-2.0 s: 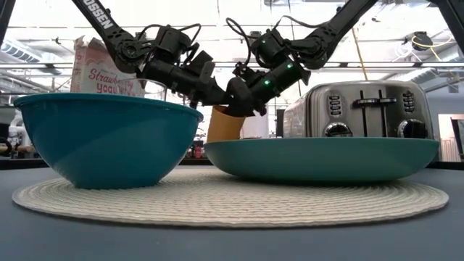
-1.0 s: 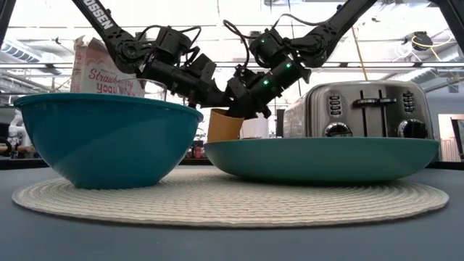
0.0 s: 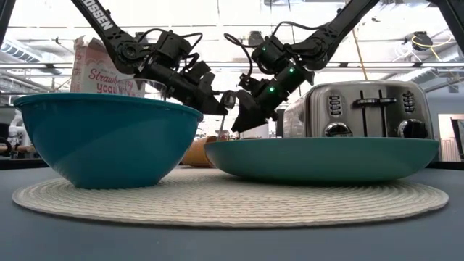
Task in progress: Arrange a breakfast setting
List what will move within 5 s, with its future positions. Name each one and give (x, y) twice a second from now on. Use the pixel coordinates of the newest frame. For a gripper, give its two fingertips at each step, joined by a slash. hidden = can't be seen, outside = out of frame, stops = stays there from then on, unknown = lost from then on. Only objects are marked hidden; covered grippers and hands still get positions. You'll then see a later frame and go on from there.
metal spoon: (223, 121) (219, 89) (193, 36) (142, 4) hidden (44, 44) (36, 92) (28, 141) (25, 170) (24, 174) (23, 175)
robot's left gripper: (228, 114)/(228, 114) (225, 81)/(225, 81) (196, 19)/(196, 19) outside outside (41, 48)/(41, 48) (30, 136)/(30, 136) (23, 165)/(23, 165) (31, 174)/(31, 173) (24, 178)/(40, 168) (28, 162)/(45, 150)
robot's right gripper: (234, 129)/(239, 130) (234, 129)/(239, 130) (233, 128)/(237, 128) (225, 120)/(228, 118) (221, 114)/(224, 112) stops

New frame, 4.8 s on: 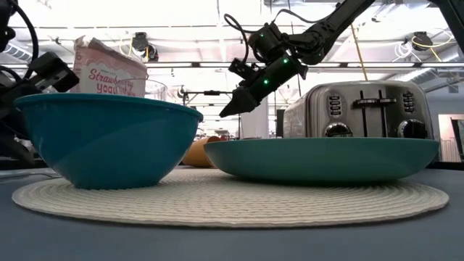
orange cup: (201, 152) (201, 152) (201, 152) (201, 152) (201, 152) (201, 152) (200, 153) (201, 152) (212, 132) (227, 108) (247, 103)
robot's left gripper: (29, 164)/(45, 152) (28, 141)/(44, 129) (58, 67)/(68, 53) (60, 70)/(70, 55) (62, 70)/(71, 56) (62, 70)/(71, 56) (68, 71)/(77, 57) stops
robot's right gripper: (221, 114)/(224, 112) (221, 115)/(226, 111) (210, 84)/(215, 80) (213, 110)/(215, 106) (218, 142)/(219, 135) (217, 146)/(218, 139) (220, 149)/(221, 146) (219, 146)/(219, 146) (234, 128)/(234, 127) (256, 90)/(256, 90) (257, 97)/(257, 97)

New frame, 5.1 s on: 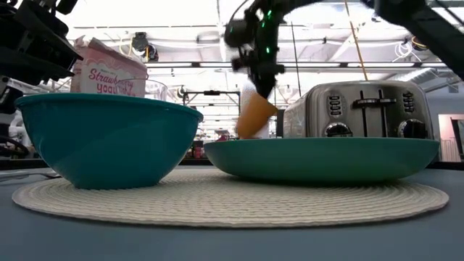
orange cup: (255, 116) (268, 138) (268, 138) (266, 137) (265, 137) (264, 137) (254, 139) stops
robot's left gripper: (69, 72)/(77, 57) (70, 72)/(77, 57) (70, 72)/(77, 57) (70, 72)/(77, 57) (70, 72)/(77, 57) (70, 72)/(77, 57) (70, 72)/(77, 57) (70, 72)/(77, 57) outside outside (153, 14)/(150, 1)
robot's right gripper: (266, 109)/(266, 109) (272, 131)/(272, 131) (270, 130)/(270, 130) (267, 131)/(264, 130) (266, 129)/(263, 128) (259, 127)/(255, 126) (259, 126)/(254, 125) (257, 99)/(254, 98) (264, 26)/(263, 24) outside outside

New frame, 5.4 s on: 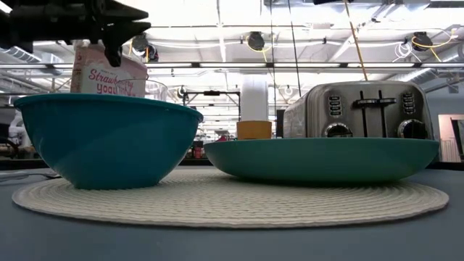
robot's left gripper: (152, 23)/(149, 14) (130, 34)/(127, 27) (111, 45)/(107, 38) (114, 57)/(110, 51) (119, 69)/(116, 63) (116, 70)/(111, 64) stops
robot's right gripper: outside/(310, 2) (322, 16)/(322, 20) (344, 21)/(342, 26) (348, 27)/(346, 31) (348, 27)/(346, 31) (349, 33)/(348, 36) (353, 49)/(353, 49) (362, 57)/(362, 57) (367, 56)/(367, 56) (358, 64)/(358, 64) (364, 61)/(364, 61)

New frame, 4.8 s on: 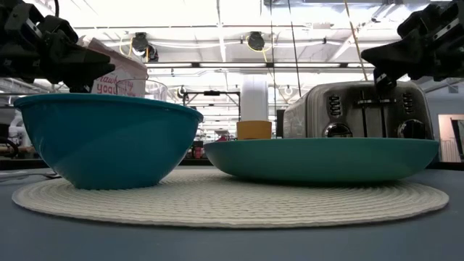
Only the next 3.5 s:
robot's right gripper: (362, 60)/(362, 60) (366, 69)/(366, 69) (363, 73)/(363, 73) (364, 68)/(364, 68) (364, 67)/(363, 67) stops

